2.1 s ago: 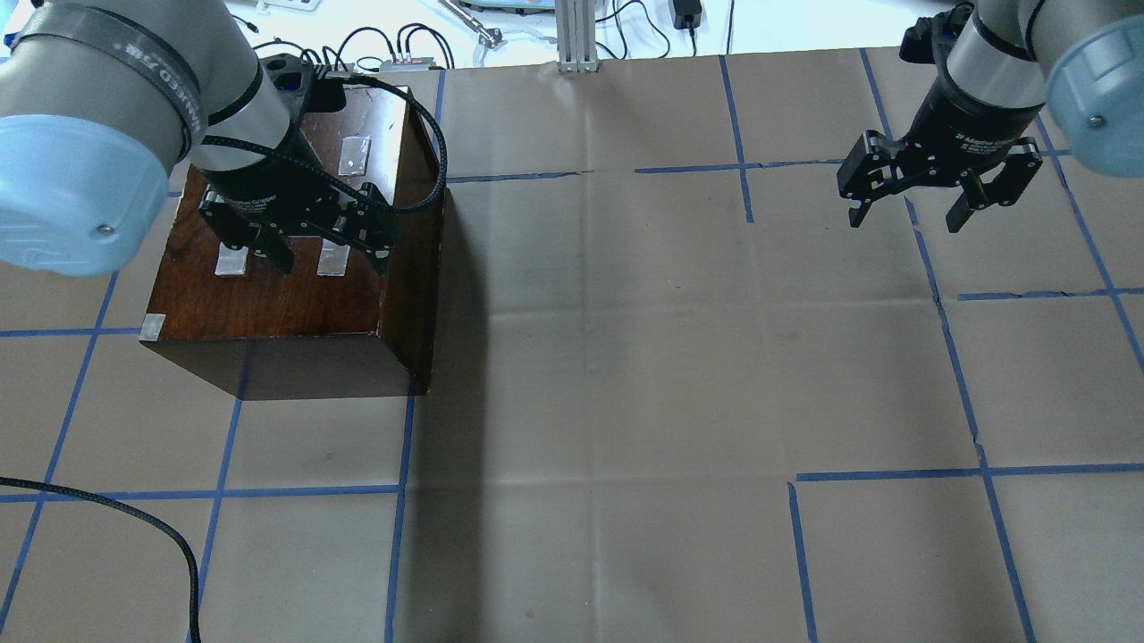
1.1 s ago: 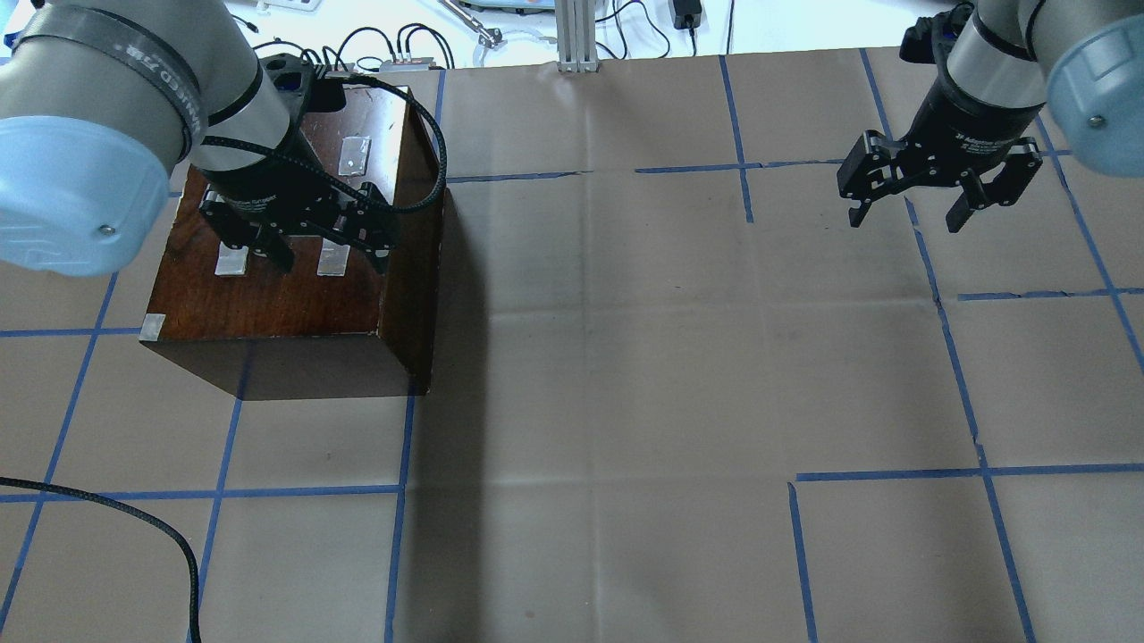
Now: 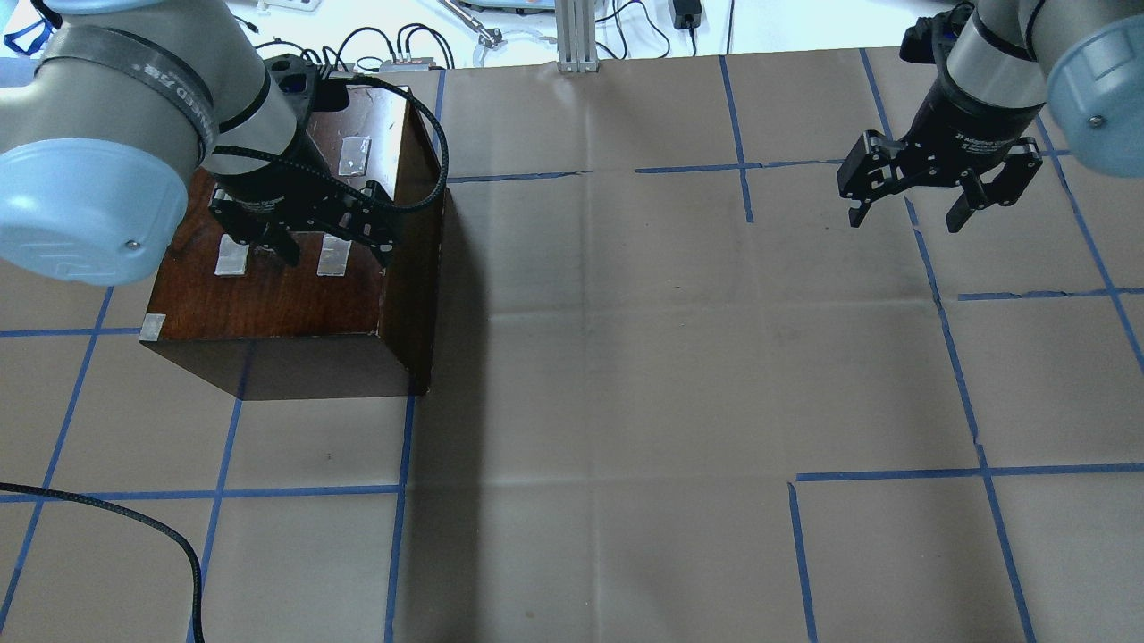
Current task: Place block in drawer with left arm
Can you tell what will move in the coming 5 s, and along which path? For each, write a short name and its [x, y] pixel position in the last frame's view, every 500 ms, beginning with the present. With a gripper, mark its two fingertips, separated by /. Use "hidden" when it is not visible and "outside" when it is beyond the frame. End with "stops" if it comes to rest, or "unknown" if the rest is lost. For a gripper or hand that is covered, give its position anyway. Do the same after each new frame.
robot's left gripper: [302, 255]/[387, 254] [299, 251]/[383, 250] [238, 231]/[322, 231] [125, 233]/[203, 236] [77, 238]/[145, 238] [127, 239]/[182, 231] [138, 241]/[188, 230] [139, 244]/[188, 232] [148, 245]/[195, 232] [141, 251]/[188, 237] [123, 255]/[171, 244]

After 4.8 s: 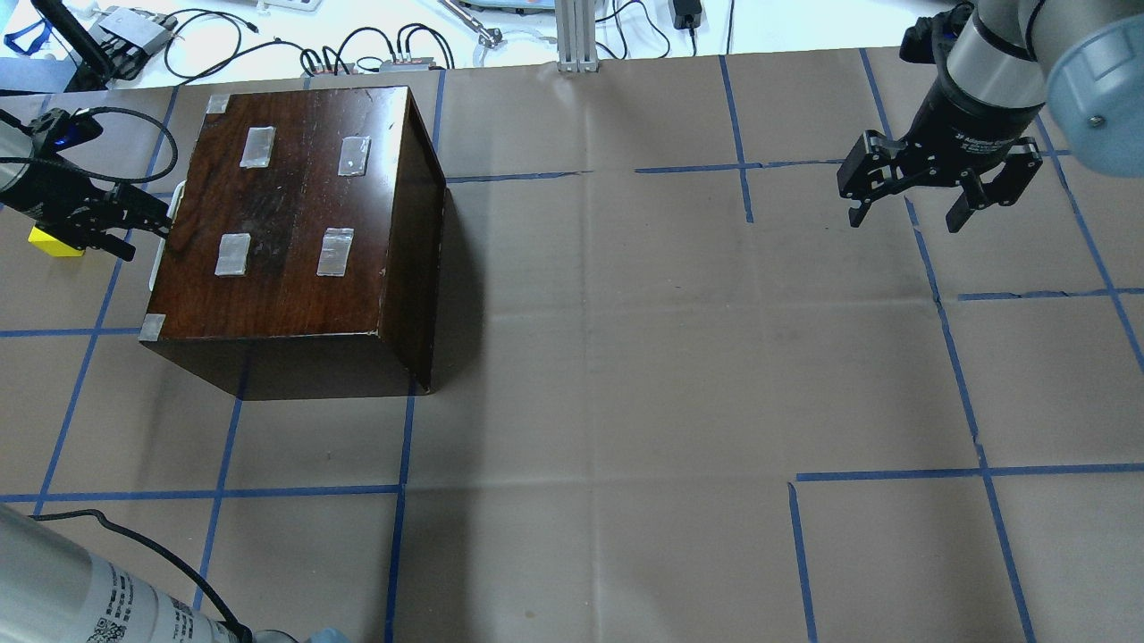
wooden drawer: [218, 239] [197, 241] [175, 242] [151, 244] stops
robot's left gripper: [134, 254]/[181, 241] [98, 255]/[150, 248] [64, 261]/[117, 258] [36, 267]/[91, 266] [21, 274]/[75, 272] [11, 270]/[65, 270] [5, 265]/[58, 267] outside/[52, 261] outside/[44, 236] outside/[50, 219] [25, 220]/[75, 223]

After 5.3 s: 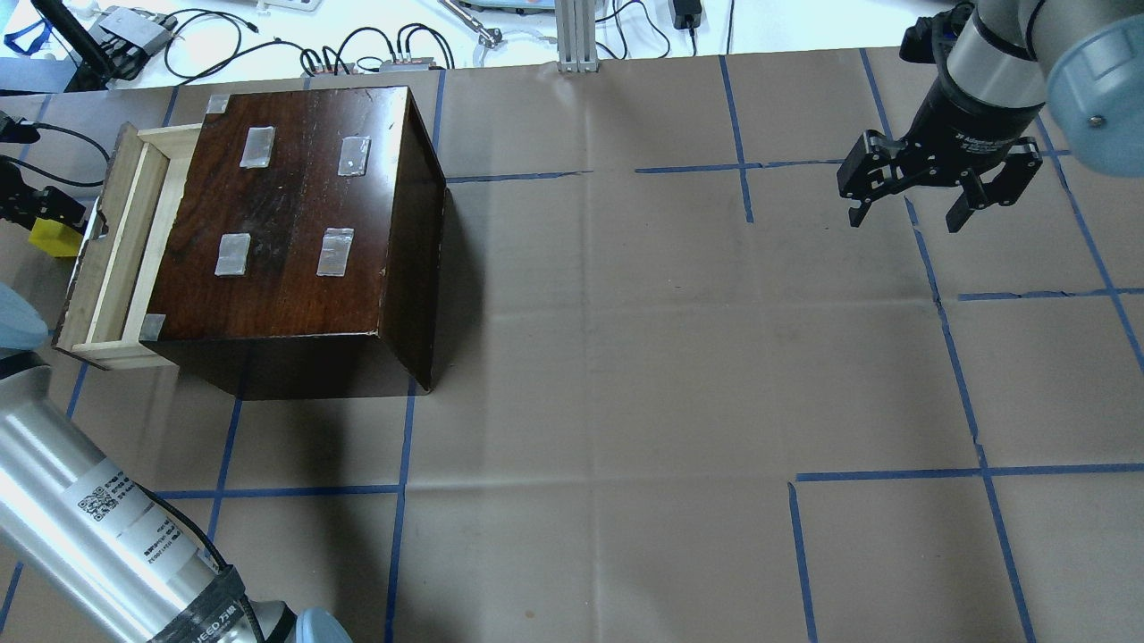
yellow block: [59, 234] [48, 227] [41, 223] hidden [90, 216] [107, 225] [124, 233] [129, 236] [143, 244] stops
robot's left gripper: [42, 229]/[88, 230] [48, 227]/[77, 228] outside [28, 184]/[66, 185] [103, 222]/[138, 222] [122, 231]/[156, 231] [132, 234]/[165, 234] [129, 233]/[168, 233] [114, 221]/[159, 222] [98, 191]/[163, 191] [213, 222]/[296, 218]

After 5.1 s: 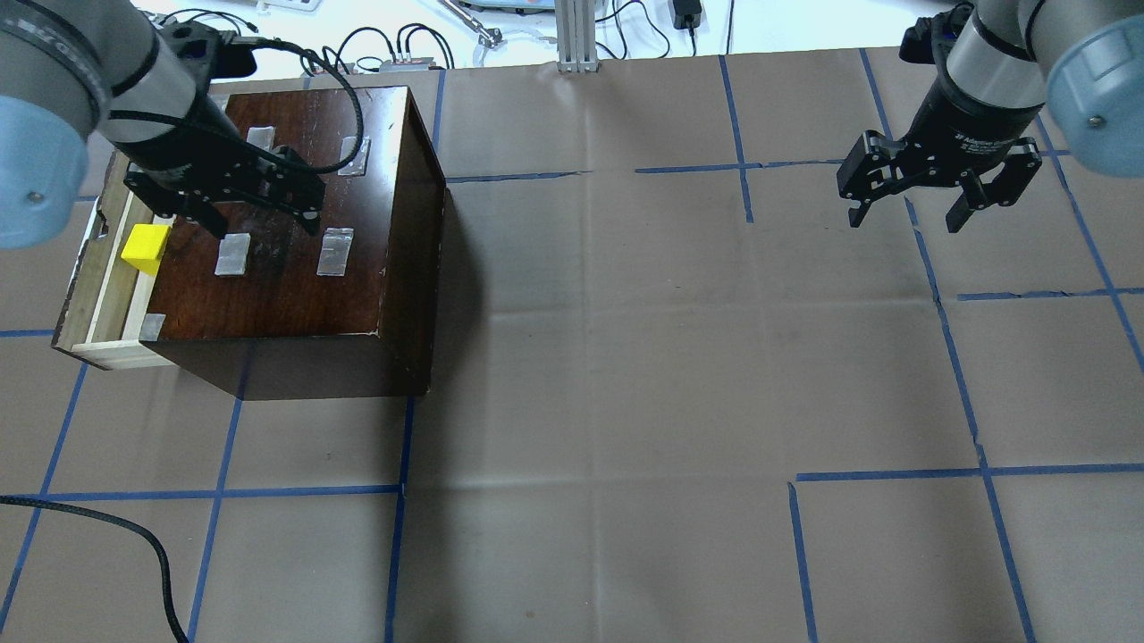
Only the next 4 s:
robot's left gripper: [230, 230]/[314, 226] [283, 241]/[372, 235] [283, 237]/[374, 232] [288, 236]/[377, 230] [290, 238]/[379, 232] [293, 242]/[382, 235] [288, 237]/[377, 231] [283, 236]/[373, 230] [268, 236]/[361, 232]

